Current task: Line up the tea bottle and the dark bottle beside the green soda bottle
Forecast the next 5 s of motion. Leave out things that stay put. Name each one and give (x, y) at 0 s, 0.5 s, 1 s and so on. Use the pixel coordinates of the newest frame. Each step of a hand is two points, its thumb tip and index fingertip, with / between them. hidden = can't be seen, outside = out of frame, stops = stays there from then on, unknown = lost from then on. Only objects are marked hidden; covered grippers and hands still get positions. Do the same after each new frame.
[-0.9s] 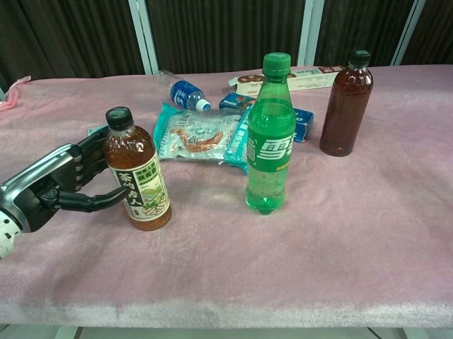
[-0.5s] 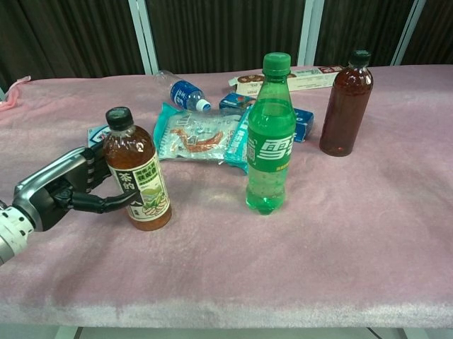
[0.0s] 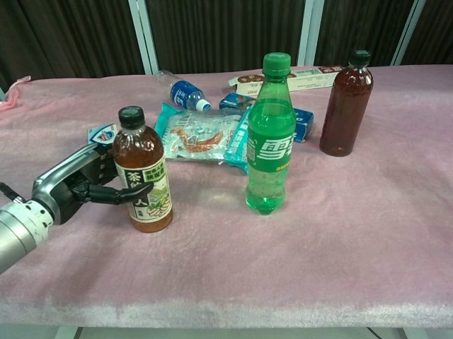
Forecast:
labelled tea bottle: (143, 173) (179, 131) (218, 139) (219, 155) (217, 160) (218, 162) stops
left robot hand: (153, 185)/(147, 143) (193, 145)/(183, 105) (234, 151)/(222, 112) (234, 167)/(224, 126) (231, 172)/(221, 131) (231, 174)/(219, 125) (227, 174)/(214, 117) (191, 174)/(189, 103) outside outside outside
right robot hand: outside outside outside outside outside outside outside outside outside (395, 88)/(397, 45) (345, 109)/(342, 74)

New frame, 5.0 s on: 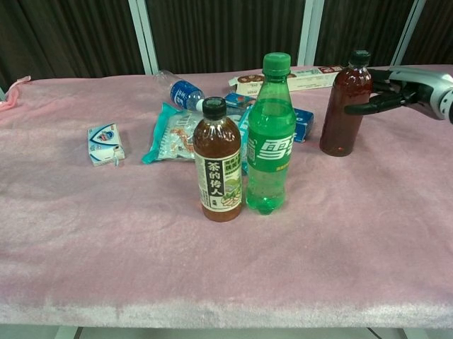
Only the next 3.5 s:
dark unlabelled bottle: (347, 107) (344, 109) (344, 99) (336, 138) (328, 150) (327, 154) (326, 156) (323, 159)
right robot hand: (345, 109)/(342, 74) (328, 112)/(333, 86) (328, 100)/(337, 73) (319, 142)/(325, 113) (311, 152)/(314, 123) (313, 156)/(308, 123) (342, 147)/(332, 87) (423, 123)/(405, 37)

